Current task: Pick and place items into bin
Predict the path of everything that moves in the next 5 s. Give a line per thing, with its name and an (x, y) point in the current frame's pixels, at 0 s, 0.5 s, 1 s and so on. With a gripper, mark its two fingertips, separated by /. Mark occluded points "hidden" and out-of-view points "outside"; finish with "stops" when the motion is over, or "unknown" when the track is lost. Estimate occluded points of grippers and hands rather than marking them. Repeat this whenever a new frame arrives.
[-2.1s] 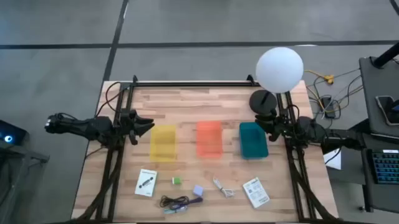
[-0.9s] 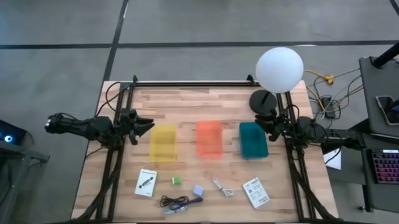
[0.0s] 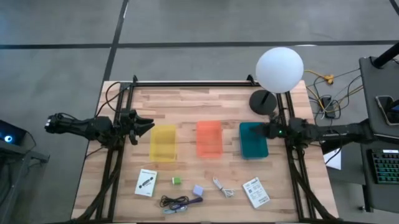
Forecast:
robot's left gripper: (155, 121)/(155, 125) (155, 122)/(155, 125) (154, 119)/(155, 123) (156, 127)/(156, 131) (157, 130)/(157, 134) (157, 134)/(157, 137) stops
robot's right gripper: (248, 130)/(247, 129) (238, 140)/(236, 141) (219, 157)/(222, 155) (211, 177)/(213, 170) (200, 193)/(202, 181) (197, 193)/(201, 181) (196, 195)/(199, 183) (197, 193)/(199, 183) (192, 177)/(197, 171) (205, 138)/(213, 135) (194, 155)/(197, 142)

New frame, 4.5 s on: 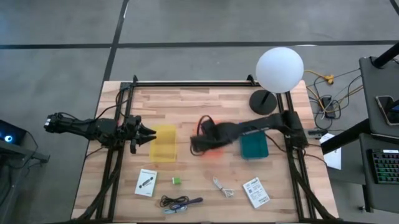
robot's left gripper: (157, 134)/(157, 137) (157, 134)/(157, 137) (157, 138)/(156, 141) (166, 152)/(165, 156) (173, 168)/(174, 173) (173, 177)/(174, 184) (174, 177)/(175, 184) (176, 176)/(177, 183) stops
robot's right gripper: (205, 138)/(213, 135) (194, 155)/(197, 142) (186, 175)/(185, 162) (200, 175)/(201, 161) (221, 189)/(218, 176) (226, 187)/(224, 173) (223, 188)/(222, 174) (222, 186)/(221, 172) stops

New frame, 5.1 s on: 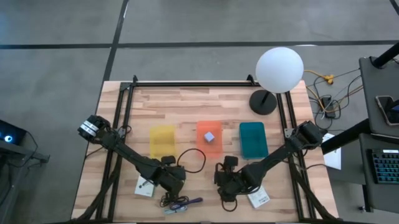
green cube charger: hidden hidden (211, 137) hidden (207, 149) stops
white box with product picture: (146, 183) (146, 183) (146, 183) (146, 183) (146, 183) (146, 183) (146, 183) (146, 183) (147, 183) (155, 188) (163, 193)
robot's left gripper: (179, 177)/(180, 183) (203, 155)/(205, 161) (210, 132)/(213, 136) (206, 137)/(209, 142) (199, 147)/(200, 156) (156, 172)/(160, 179) (135, 179)/(135, 179) (130, 178)/(130, 178) (136, 181)/(136, 181) (152, 187)/(153, 187) (157, 186)/(157, 186)
robot's right gripper: (219, 184)/(221, 170) (235, 163)/(243, 154) (240, 167)/(249, 158) (240, 167)/(249, 158) (236, 172)/(242, 162) (223, 178)/(227, 166) (201, 184)/(204, 175) (193, 185)/(196, 177) (192, 182)/(196, 174) (193, 187)/(196, 180) (183, 195)/(185, 186)

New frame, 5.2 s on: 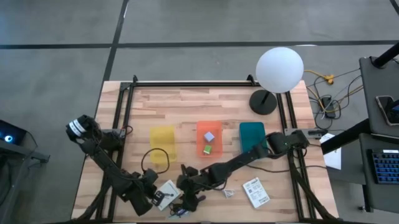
white box with product picture: (166, 195) (167, 192) (168, 190) (170, 187) (173, 184) (169, 178) (166, 175) (167, 175) (167, 177) (166, 178) (170, 179)
robot's left gripper: (155, 191)/(155, 191) (147, 203)/(147, 203) (161, 204)/(161, 204) (171, 203)/(171, 204) (177, 196)/(177, 197) (182, 194)/(182, 194) (160, 185)/(161, 186) (161, 180)/(161, 180) (161, 184)/(161, 184) (154, 182)/(154, 182) (162, 177)/(162, 177)
robot's right gripper: (179, 198)/(180, 189) (179, 193)/(178, 183) (183, 193)/(182, 184) (183, 193)/(183, 183) (184, 191)/(184, 181) (184, 194)/(183, 184) (185, 195)/(185, 185) (177, 186)/(178, 180) (177, 182)/(178, 178) (174, 183)/(175, 179) (178, 187)/(178, 184)

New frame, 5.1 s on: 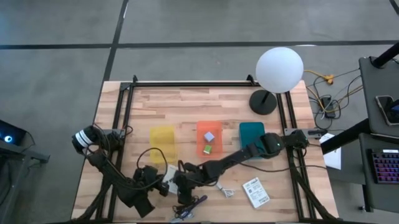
white box with product picture: (171, 179) (174, 181) (177, 181) (177, 181) (178, 181) (178, 181) (178, 181) (178, 181) (180, 178) hidden hidden
robot's left gripper: (164, 177)/(164, 177) (172, 185)/(172, 186) (173, 184)/(174, 185) (174, 182)/(175, 183) (174, 182)/(175, 183) (174, 183)/(174, 183) (172, 186)/(172, 186) stops
robot's right gripper: (179, 189)/(180, 186) (181, 190)/(182, 187) (180, 181)/(180, 176) (182, 179)/(181, 171) (180, 174)/(178, 165) (182, 176)/(177, 169) (182, 184)/(176, 178) (185, 182)/(180, 178) (182, 176)/(181, 175) (211, 168)/(211, 166) (238, 160)/(240, 158)

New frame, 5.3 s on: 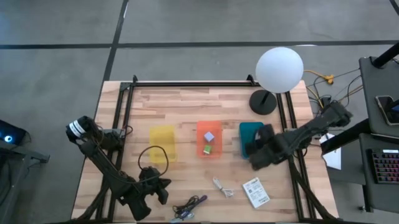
white box with printed text: (256, 192) (256, 192) (256, 192) (256, 192) (256, 192) (254, 193) (246, 195) (246, 195) (243, 195) (227, 194) (206, 188)
white coiled cable: (223, 189) (223, 189) (223, 189) (223, 189) (223, 189) (223, 189) (223, 189) (223, 189) (222, 189) (212, 190) (196, 192)
robot's left gripper: (170, 181)/(170, 181) (168, 176)/(168, 176) (167, 175)/(168, 175) (168, 175)/(168, 175) (168, 175)/(168, 176) (168, 176)/(168, 176) (168, 178)/(168, 179) (171, 184)/(171, 184) (182, 189)/(182, 189) (181, 190)/(181, 190) (177, 184)/(177, 184)
robot's right gripper: (259, 143)/(262, 143) (253, 140)/(255, 140) (251, 141)/(253, 141) (253, 142)/(259, 143) (263, 177)/(268, 171) (267, 191)/(270, 189) (243, 191)/(245, 189) (249, 193)/(255, 188) (251, 201)/(255, 197) (232, 196)/(236, 192) (208, 185)/(212, 182)

